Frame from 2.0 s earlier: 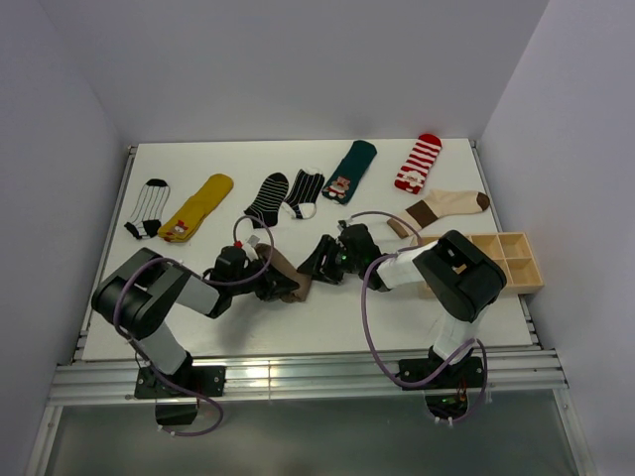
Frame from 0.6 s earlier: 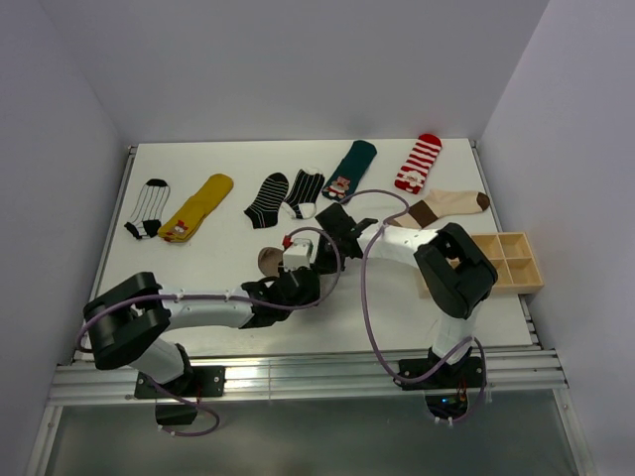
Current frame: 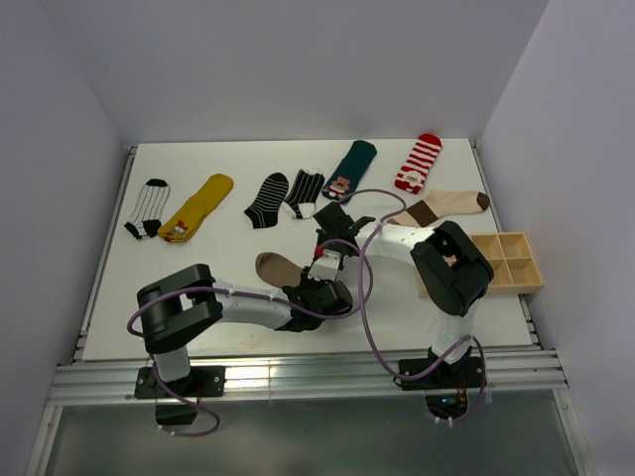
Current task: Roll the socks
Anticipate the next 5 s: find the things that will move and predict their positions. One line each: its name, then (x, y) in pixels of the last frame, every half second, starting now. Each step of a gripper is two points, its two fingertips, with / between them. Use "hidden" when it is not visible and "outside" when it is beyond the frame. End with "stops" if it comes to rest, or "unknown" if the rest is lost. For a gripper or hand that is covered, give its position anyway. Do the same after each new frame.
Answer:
robot's left gripper: (311, 288)/(321, 291) (312, 292)/(312, 292) (305, 287)/(305, 287) (301, 285)/(301, 285) (298, 286)/(299, 286) (283, 283)/(298, 279) (293, 280)/(310, 285) (300, 281)/(314, 287) (303, 281)/(306, 282) (306, 281)/(306, 281) (304, 277)/(304, 277)
robot's right gripper: (312, 272)/(314, 273) (309, 274)/(314, 276) (309, 270)/(319, 276) (304, 274)/(313, 279) (300, 276)/(303, 278) (301, 274)/(301, 274) (306, 272)/(306, 272) (305, 275)/(305, 275) (305, 273)/(305, 273) (308, 264)/(316, 269) (309, 262)/(319, 268)

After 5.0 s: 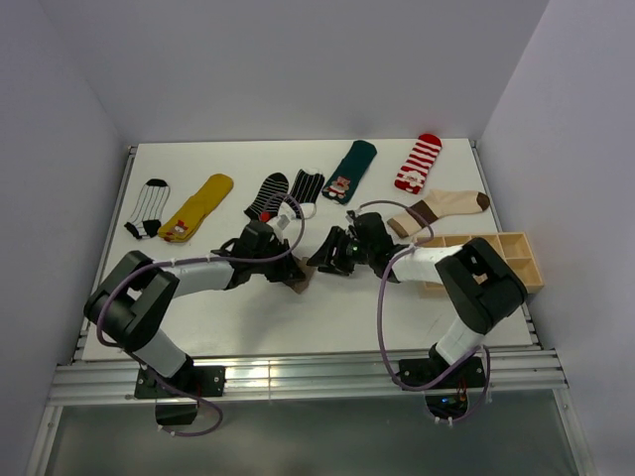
robot's left gripper: (303, 277)/(303, 277) (299, 276)/(299, 276) (298, 273)/(298, 273) (282, 273)/(291, 269) (281, 273)/(295, 275) (297, 277)/(310, 282) (296, 276)/(313, 282) (300, 276)/(307, 278) (299, 272)/(313, 275) (301, 278)/(312, 281) (296, 276)/(309, 280)
robot's right gripper: (308, 262)/(317, 268) (304, 264)/(312, 270) (298, 264)/(307, 270) (300, 265)/(300, 265) (306, 267)/(306, 267) stops

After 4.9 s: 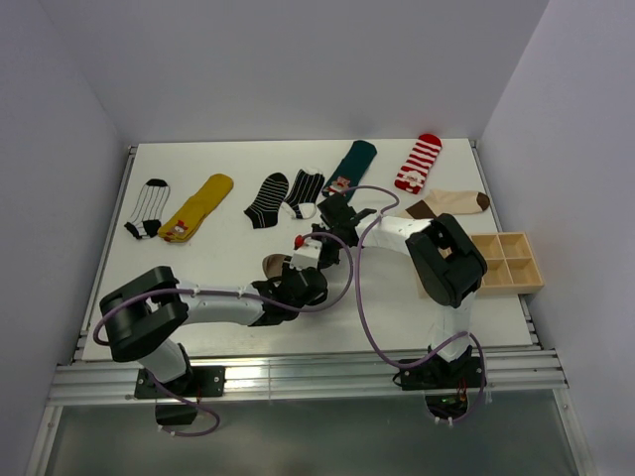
robot's left gripper: (297, 276)/(310, 280) (294, 275)/(307, 278) (297, 274)/(304, 275) (291, 276)/(296, 276) (291, 275)/(295, 273) (294, 275)/(297, 273) (287, 277)/(295, 272) (283, 277)/(299, 276) (295, 272)/(311, 274) (296, 271)/(304, 272) (290, 273)/(296, 272)

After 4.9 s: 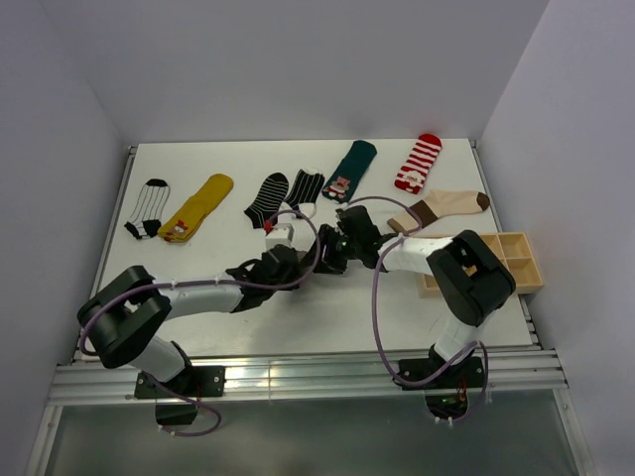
robot's left gripper: (292, 273)/(299, 273) (286, 273)/(289, 272) (290, 274)/(293, 272) (278, 272)/(290, 267) (290, 265)/(305, 265) (292, 269)/(306, 269) (284, 271)/(295, 269) (281, 272)/(292, 270) (279, 273)/(290, 271) (277, 275)/(287, 272) (264, 277)/(281, 273)
robot's right gripper: (301, 263)/(313, 269) (293, 254)/(304, 260) (293, 262)/(302, 267) (299, 262)/(299, 262) (301, 263)/(301, 263) (299, 263)/(302, 264) (290, 262)/(302, 266) (282, 261)/(295, 263) (278, 263)/(288, 262) (275, 266)/(284, 263) (274, 267)/(276, 267)

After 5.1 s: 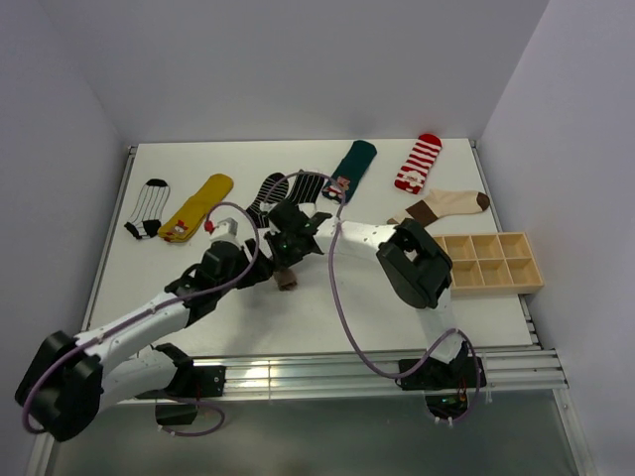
brown sock: (284, 274) (332, 261) (413, 218) (430, 236) (433, 244) (429, 246) (422, 243) (418, 240) (418, 242) (419, 245) (420, 248)
wooden compartment tray: (477, 264) (477, 264) (477, 264) (477, 264) (477, 264) (473, 264) (468, 262) stops
robot's left gripper: (252, 270)/(273, 264) (187, 223)/(218, 207) (170, 242)/(202, 227) stops
robot's right gripper: (280, 268)/(282, 267) (331, 254)/(334, 253) (415, 212)/(418, 213) (434, 229)/(438, 231) (440, 235)/(444, 237) (432, 238)/(436, 240) (425, 238)/(429, 240) (419, 236)/(422, 239) (419, 238)/(422, 241) (413, 252)/(416, 254) (413, 254)/(417, 256)

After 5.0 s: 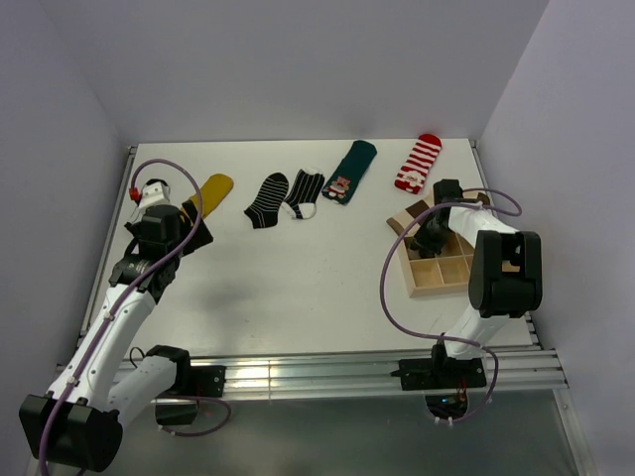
brown sock: (420, 248) (427, 260) (429, 260) (429, 260) hidden hidden hidden hidden (429, 260) hidden (429, 260)
cream and brown sock: (439, 209) (439, 209) (439, 209) (437, 210) (401, 220) (365, 230) (342, 247) (334, 249) (322, 251) stops
wooden compartment tray: (465, 260) (474, 271) stops
robot's right gripper: (414, 254)/(417, 256) (423, 259)/(433, 266) (432, 247)/(440, 252) (412, 222)/(417, 225) (398, 225)/(402, 226) (340, 259)/(345, 260) (320, 272)/(325, 272) (312, 276)/(317, 275) (283, 276)/(292, 272) (279, 295)/(287, 286) (283, 288)/(288, 282)

